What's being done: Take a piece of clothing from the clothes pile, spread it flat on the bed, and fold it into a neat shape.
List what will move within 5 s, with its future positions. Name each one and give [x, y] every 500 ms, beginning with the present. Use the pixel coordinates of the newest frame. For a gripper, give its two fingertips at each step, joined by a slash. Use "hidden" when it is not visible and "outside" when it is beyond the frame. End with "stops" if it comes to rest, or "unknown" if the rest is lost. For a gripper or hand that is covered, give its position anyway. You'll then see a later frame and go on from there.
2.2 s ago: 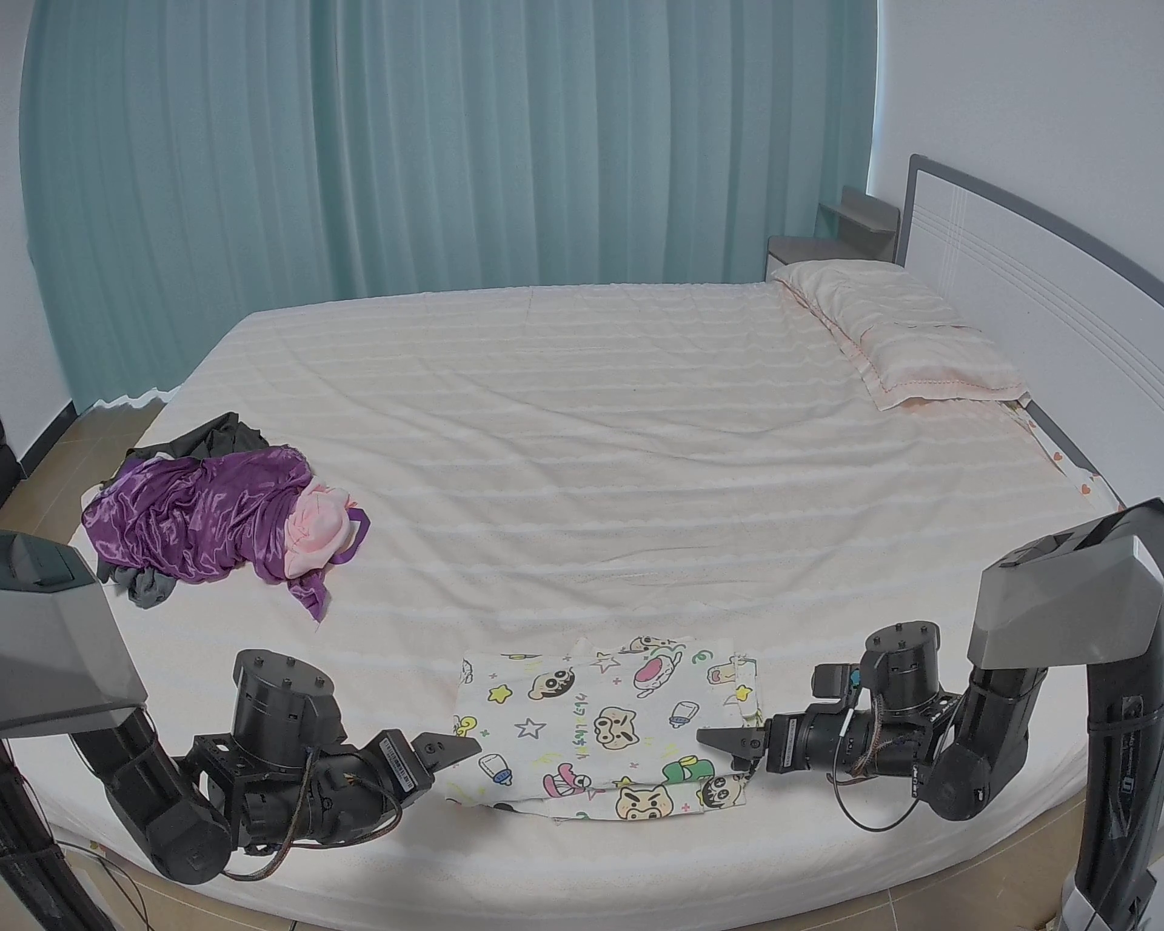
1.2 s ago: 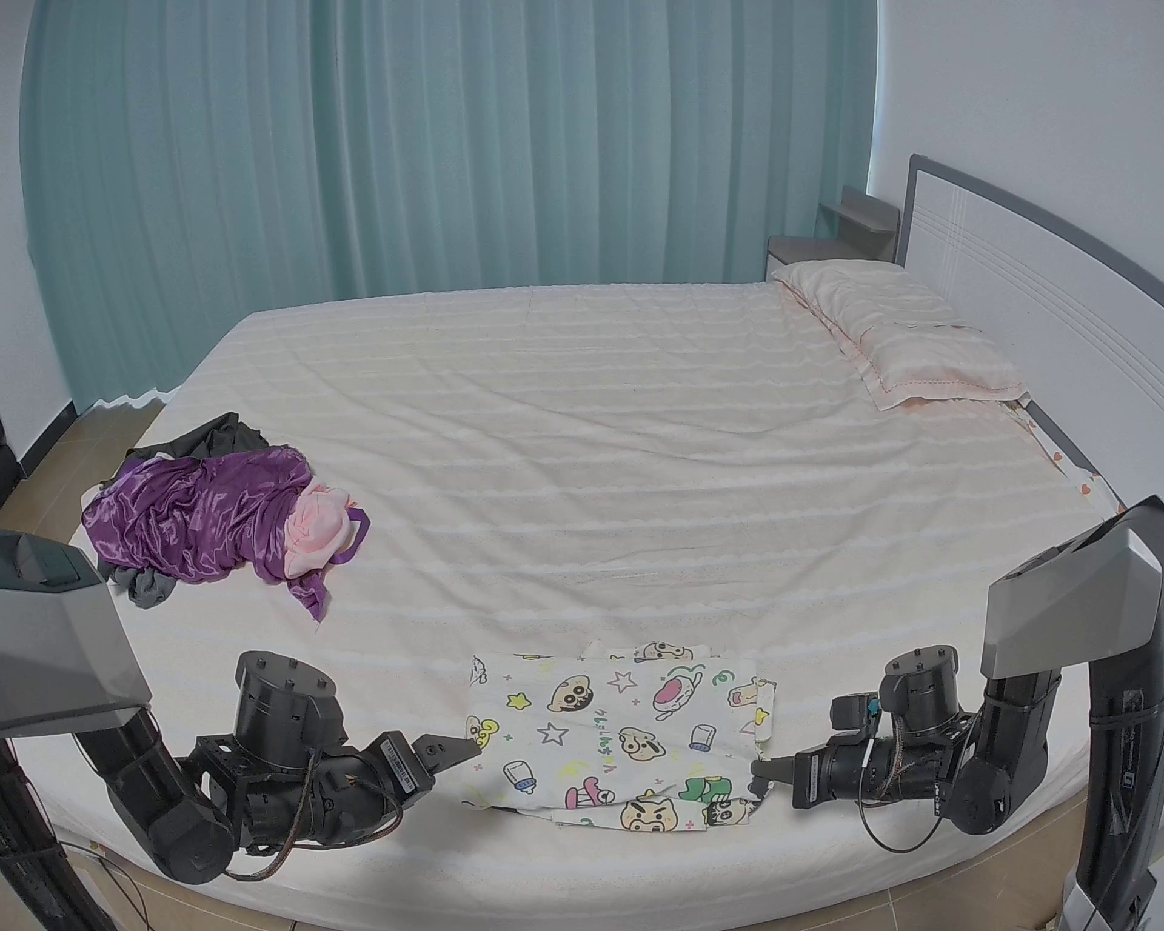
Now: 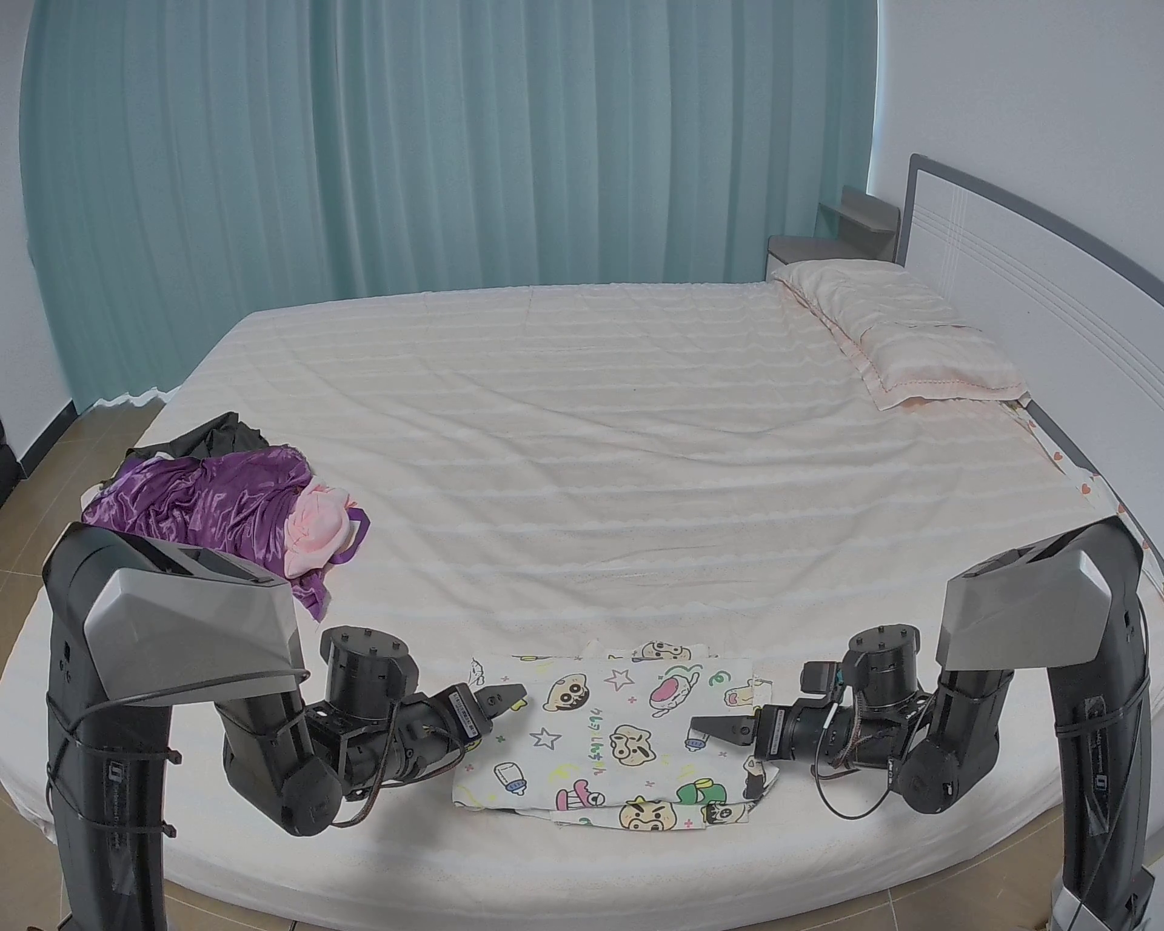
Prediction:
robot's left gripper: [457, 725]/[522, 693] [484, 722]/[516, 708] [495, 719]/[502, 717] [490, 722]/[496, 719] [480, 726]/[487, 723] [472, 726]/[478, 723] [469, 727]/[475, 724] [467, 733]/[473, 730] [466, 739]/[473, 736] [436, 754]/[503, 722] [435, 753]/[496, 718]
robot's right gripper: [694, 720]/[747, 723] [685, 724]/[722, 725] [701, 726]/[706, 726] [701, 727]/[706, 727] [699, 721]/[704, 721] [698, 717]/[702, 717] [701, 716]/[705, 716] [703, 718]/[708, 718] [704, 720]/[709, 720] [684, 734]/[738, 733] [728, 672]/[780, 677]

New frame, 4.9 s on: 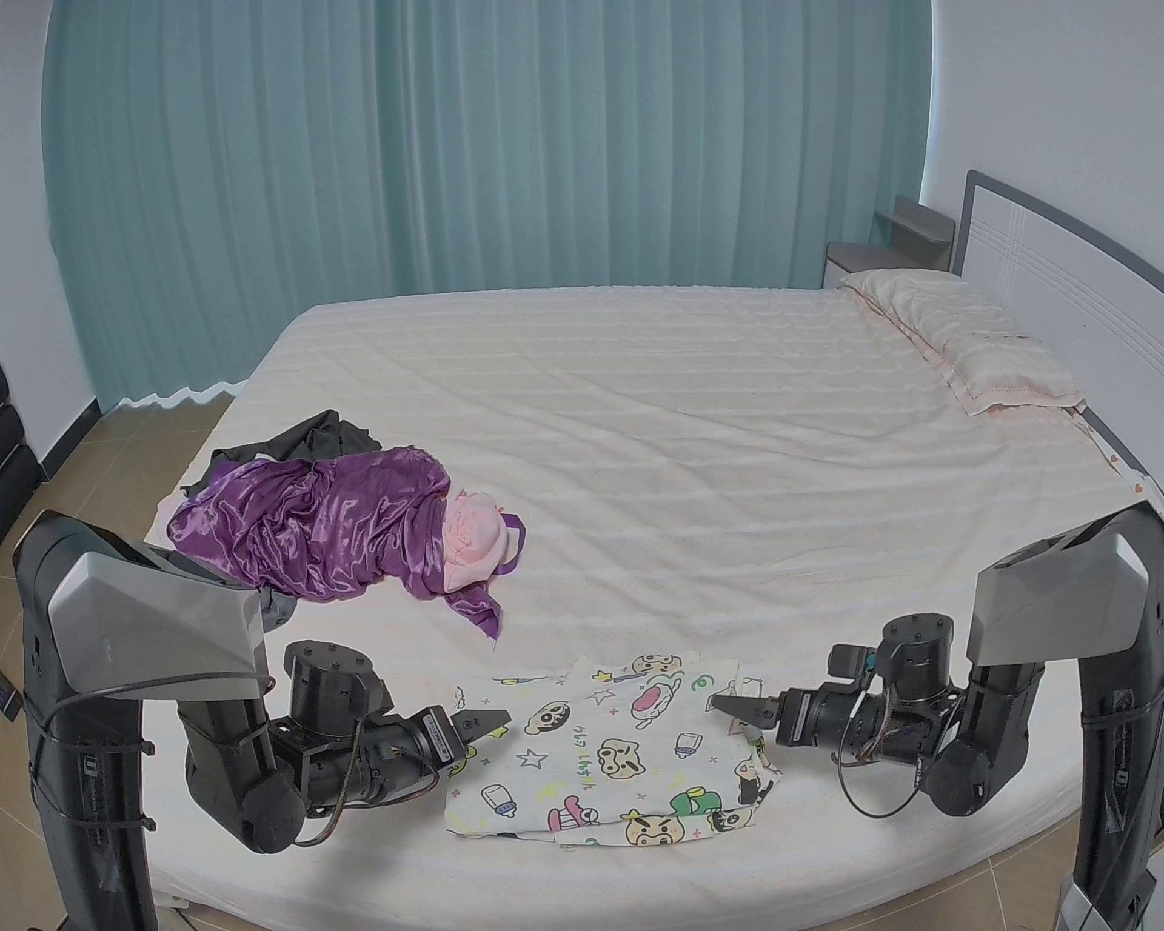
robot's right gripper: [721, 689]/[774, 693] [713, 634]/[763, 644] [682, 664]/[732, 672] [722, 663]/[725, 663] [720, 649]/[754, 658] [729, 727]/[786, 721] [720, 788]/[775, 770] [729, 798]/[751, 791] [764, 803]/[767, 802] [771, 817]/[773, 815] [746, 832]/[797, 803]

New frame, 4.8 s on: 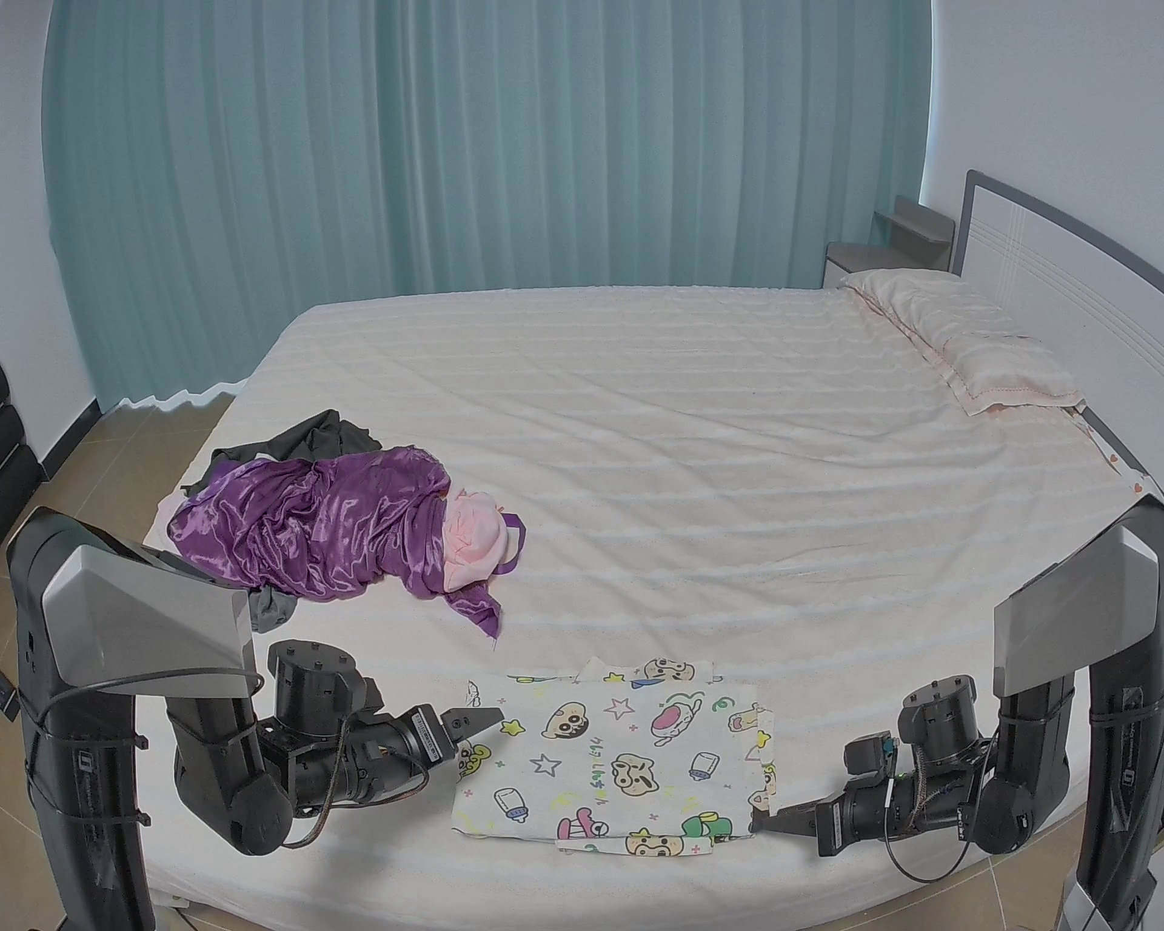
robot's left gripper: [438, 751]/[498, 717] [433, 745]/[492, 709] [367, 682]/[414, 632] [226, 593]/[256, 530] [152, 560]/[189, 507] [138, 627]/[172, 585] [101, 731]/[125, 755] [70, 764]/[111, 844] [58, 746]/[149, 842] [7, 718]/[91, 763] [26, 762]/[107, 787]
robot's right gripper: [762, 821]/[780, 812] [752, 822]/[805, 791] [811, 774]/[866, 751] [893, 650]/[946, 651] [961, 622]/[1013, 626] [1014, 733]/[1067, 696] [1054, 790]/[1111, 727] [1050, 831]/[1130, 739] [1066, 814]/[1150, 729] [1071, 811]/[1152, 735] [1094, 785]/[1160, 738]

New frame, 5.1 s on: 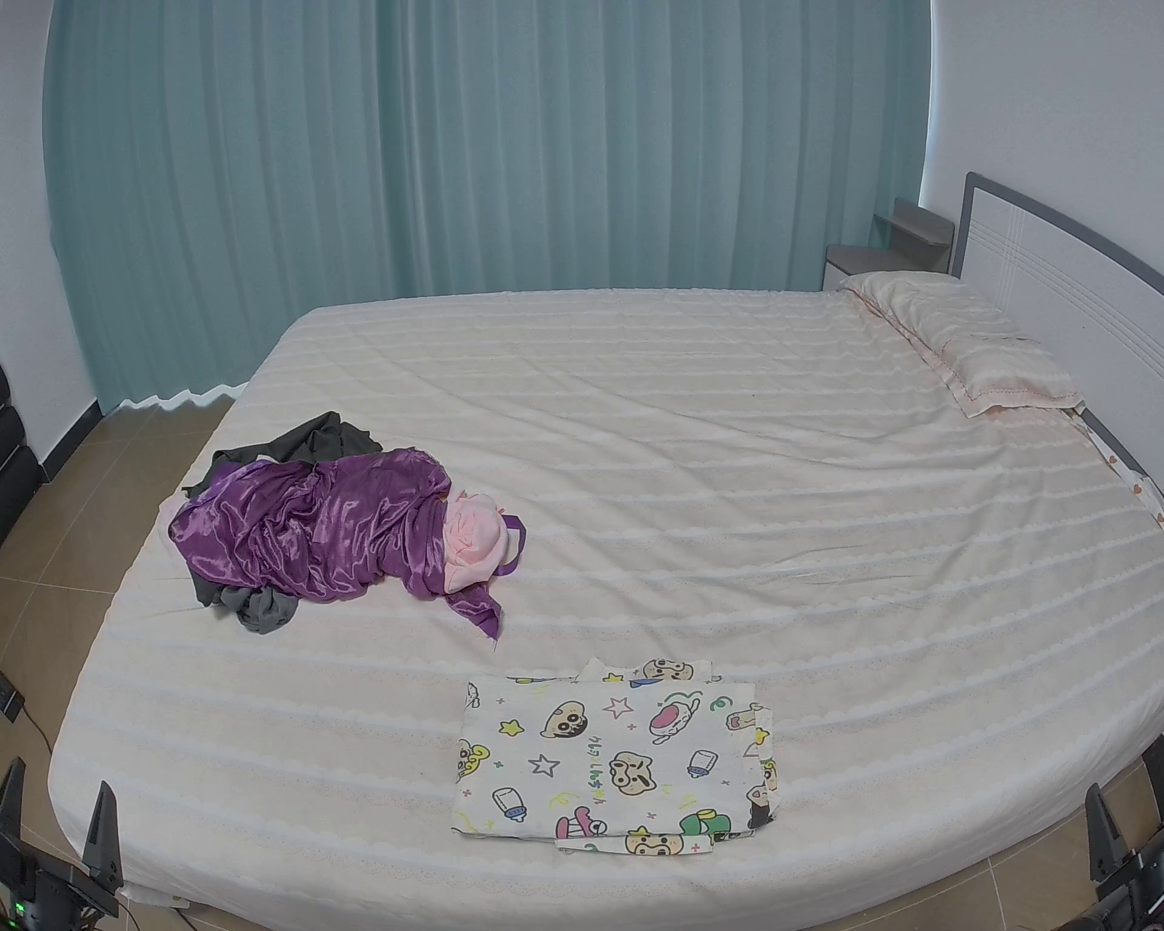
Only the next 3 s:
robot's left gripper: [26, 763]/[107, 788] [57, 778]/[141, 813] [78, 780]/[164, 834] [55, 775]/[138, 819] stops

